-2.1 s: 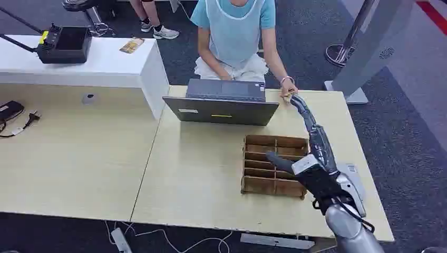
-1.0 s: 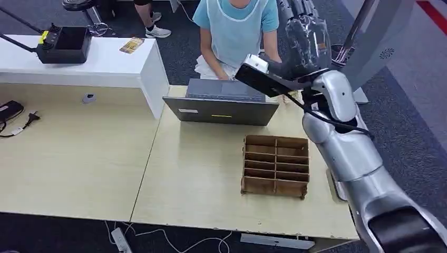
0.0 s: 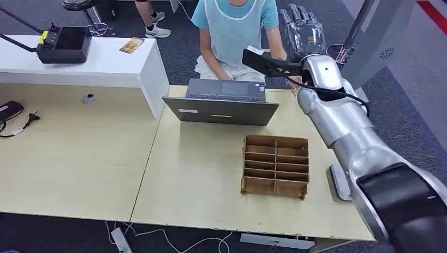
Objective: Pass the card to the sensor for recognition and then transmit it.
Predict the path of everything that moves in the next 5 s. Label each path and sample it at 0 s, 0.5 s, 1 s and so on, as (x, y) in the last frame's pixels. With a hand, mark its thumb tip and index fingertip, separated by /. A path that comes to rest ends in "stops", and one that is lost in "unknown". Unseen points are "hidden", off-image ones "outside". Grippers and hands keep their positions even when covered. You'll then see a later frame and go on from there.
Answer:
yellow printed card: (295, 87) (292, 53) (293, 50) (293, 50) (295, 47) (304, 38) (318, 33) (330, 45) (342, 57) (359, 77) (379, 102)
robot hand: (265, 53)/(281, 10) (274, 53)/(291, 15) (277, 55)/(296, 18) (285, 54)/(294, 34) (292, 52)/(294, 43) (301, 44)/(304, 32) (318, 38)/(322, 24) (334, 47)/(340, 36) (350, 56)/(357, 47) (369, 74)/(377, 67) (390, 99)/(397, 93)
human hand: (291, 84)/(297, 88) (288, 54)/(295, 55) (288, 53)/(296, 52) (288, 54)/(296, 54) (287, 54)/(296, 54) (282, 59)/(297, 59) (275, 72)/(297, 74) (278, 85)/(297, 89) (280, 98)/(297, 105) (281, 103)/(297, 111) (280, 103)/(296, 112)

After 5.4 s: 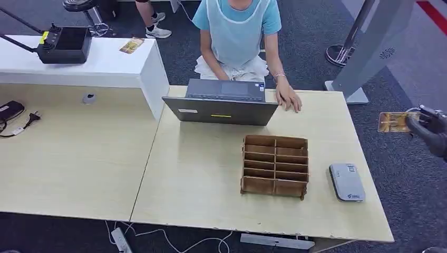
yellow printed card: (396, 122) (385, 144) (374, 160) (363, 167) (358, 173) (355, 176) (356, 179) (358, 182) (355, 185) (355, 185) (358, 165)
robot hand: (407, 120)/(413, 114) (395, 141)/(400, 135) (383, 157)/(388, 150) (371, 164)/(375, 157) (366, 169)/(369, 162) (363, 173)/(366, 166) (364, 176)/(366, 170) (367, 180)/(368, 173) (364, 181)/(366, 175) (363, 182)/(366, 175) (366, 163)/(369, 156)

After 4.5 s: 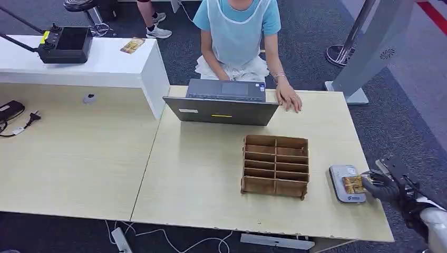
yellow printed card: (355, 185) (358, 165) (360, 146) (362, 127) (341, 80) (309, 43) (297, 26) (285, 39) (281, 49) stops
robot hand: (363, 182)/(366, 175) (366, 163)/(369, 156) (368, 144)/(372, 137) (371, 124)/(375, 118) (349, 77)/(355, 70) (314, 44)/(319, 33) (295, 31)/(297, 16) (287, 44)/(288, 31) (282, 52)/(284, 42) (279, 56)/(280, 46) (278, 55)/(282, 42)
human hand: (280, 103)/(297, 112) (280, 103)/(297, 112) (280, 103)/(297, 112) (280, 103)/(297, 112) (280, 103)/(297, 112) (280, 103)/(297, 112) (280, 103)/(297, 112) (280, 103)/(297, 112) (280, 103)/(295, 112) (278, 87)/(289, 93) (273, 55)/(280, 57)

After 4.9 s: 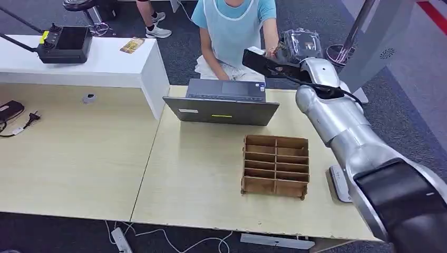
yellow printed card: (278, 51) (281, 49) (285, 47) hidden (286, 37) (292, 55) (293, 89) (290, 90) stops
robot hand: (279, 55)/(281, 45) (276, 55)/(286, 29) (272, 54)/(291, 13) (263, 54)/(292, 3) (264, 57)/(299, 0) (294, 101)/(326, 41) (297, 152)/(322, 101) (296, 171)/(318, 123) (296, 184)/(309, 139) (288, 190)/(295, 147) (281, 197)/(281, 155)
human hand: (272, 56)/(279, 57) (276, 51)/(284, 54) (281, 46)/(289, 50) (279, 42)/(288, 45) (283, 34)/(291, 39) (288, 55)/(294, 59) (288, 88)/(295, 97) (285, 91)/(293, 97) stops

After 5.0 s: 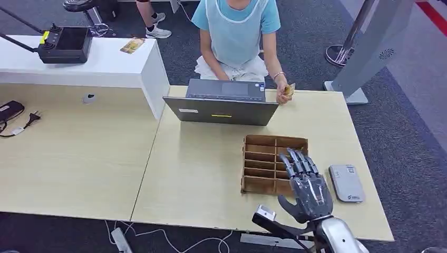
robot hand: (281, 197)/(281, 155) (282, 198)/(284, 159) (284, 192)/(285, 165) (284, 191)/(286, 168) (284, 189)/(285, 166) (283, 188)/(283, 164) (284, 186)/(285, 166) (290, 185)/(291, 166) (293, 185)/(294, 168) (294, 183)/(295, 172) (293, 182)/(294, 174)

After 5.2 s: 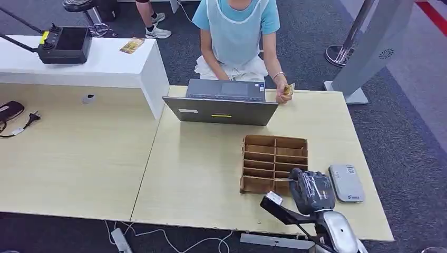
yellow printed card: (288, 89) (288, 89) (288, 89) (288, 89) (288, 89) (288, 89) (288, 89) (288, 89) (288, 89) (288, 89) (288, 74)
yellow printed card: (287, 180) (290, 177) (294, 175) (291, 173) (289, 166) (284, 133) (275, 100) (267, 53) (266, 21) (275, 28) (277, 46)
robot hand: (292, 182)/(293, 174) (298, 181)/(297, 174) (303, 179)/(302, 173) (302, 177)/(300, 171) (301, 170)/(299, 165) (298, 138)/(295, 132) (291, 105)/(287, 99) (283, 55)/(280, 48) (279, 21)/(278, 12) (283, 28)/(284, 21) (283, 45)/(286, 39)
human hand: (283, 92)/(291, 97) (283, 92)/(291, 97) (283, 92)/(291, 97) (283, 92)/(291, 97) (283, 92)/(291, 97) (283, 92)/(291, 97) (283, 92)/(291, 97) (283, 92)/(291, 97) (283, 92)/(291, 97) (283, 92)/(291, 97) (283, 74)/(293, 81)

